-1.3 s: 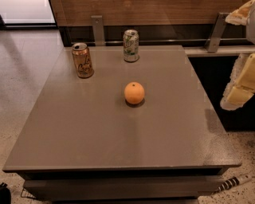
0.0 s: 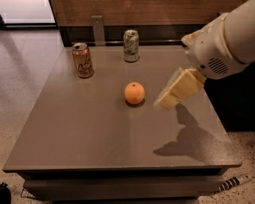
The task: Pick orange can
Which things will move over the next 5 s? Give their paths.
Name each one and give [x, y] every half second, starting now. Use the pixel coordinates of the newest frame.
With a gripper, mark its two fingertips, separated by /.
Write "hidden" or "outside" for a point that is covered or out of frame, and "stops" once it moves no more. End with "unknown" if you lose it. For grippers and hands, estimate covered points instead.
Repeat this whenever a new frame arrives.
orange LaCroix can: [83, 61] [83, 61] [83, 61] [83, 61] [83, 61] [83, 61] [83, 61] [83, 61] [81, 61] [78, 62] [76, 63]
robot gripper: [158, 106]/[183, 40] [135, 92]/[170, 34] [112, 78]/[156, 29] [107, 74]/[149, 27] [94, 68]/[133, 26] [81, 66]/[118, 30] [71, 67]/[106, 36] [67, 71]/[100, 41] [66, 70]/[94, 45] [66, 66]/[86, 48] [66, 63]/[79, 51]

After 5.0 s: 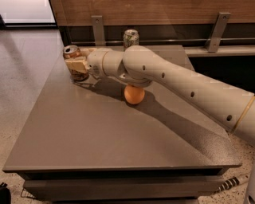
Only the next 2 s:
orange LaCroix can: [76, 63] [75, 64] [74, 64] [74, 59] [76, 51]
robot gripper: [66, 63]/[79, 51] [65, 63]/[78, 52] [64, 64]/[77, 52] [65, 59]/[78, 47] [66, 51]/[80, 39]

